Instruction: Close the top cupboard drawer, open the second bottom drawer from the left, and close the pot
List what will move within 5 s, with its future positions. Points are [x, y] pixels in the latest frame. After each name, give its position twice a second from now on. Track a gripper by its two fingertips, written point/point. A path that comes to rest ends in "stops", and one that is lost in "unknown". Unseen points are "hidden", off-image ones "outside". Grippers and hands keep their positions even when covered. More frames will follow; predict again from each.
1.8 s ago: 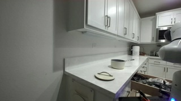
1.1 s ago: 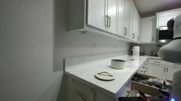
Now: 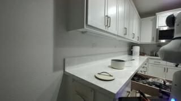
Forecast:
gripper: outside/[177, 67] [176, 68]/[169, 68] [168, 67]/[163, 68] [162, 68]/[158, 69] [162, 69]/[158, 70] [152, 68]/[150, 70] [136, 67]/[135, 69] [132, 64]/[132, 66] [130, 65]/[131, 68] [124, 67]/[124, 69] [118, 66]/[117, 68]

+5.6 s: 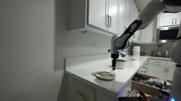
cream pot lid with metal handle: [105, 76] [105, 76] [105, 76] [105, 76] [105, 76] [105, 75] [106, 75] [106, 74] [107, 70] [111, 69] [114, 63]
gripper: [114, 67]/[114, 70] [110, 70]/[110, 74] [108, 70]/[107, 74] [107, 71]/[106, 75] [106, 72]/[105, 75] [105, 74]/[105, 75] [105, 74]/[105, 74] [105, 73]/[105, 73] [106, 69]/[106, 70] [110, 68]/[110, 69] [112, 62]/[112, 62]

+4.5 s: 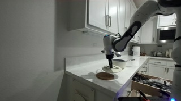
cream pot lid with metal handle: [112, 69] [114, 63] [113, 59] [113, 57] [114, 57] [115, 57] [116, 57] [118, 59] stops
gripper: [111, 68]/[111, 68] [112, 62]/[112, 62] [112, 58]/[112, 58] [113, 56]/[113, 56] [115, 55]/[114, 56] [115, 56]/[115, 56] [116, 57]/[116, 57] [118, 58]/[118, 59] stops

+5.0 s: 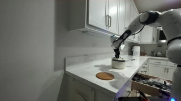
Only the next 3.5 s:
gripper: [119, 58]/[118, 58] [118, 58]/[118, 59] [118, 59]/[118, 59] [118, 59]/[118, 59] [118, 58]/[117, 59] [118, 56]/[116, 59] [117, 54]/[115, 58] [116, 51]/[114, 53]

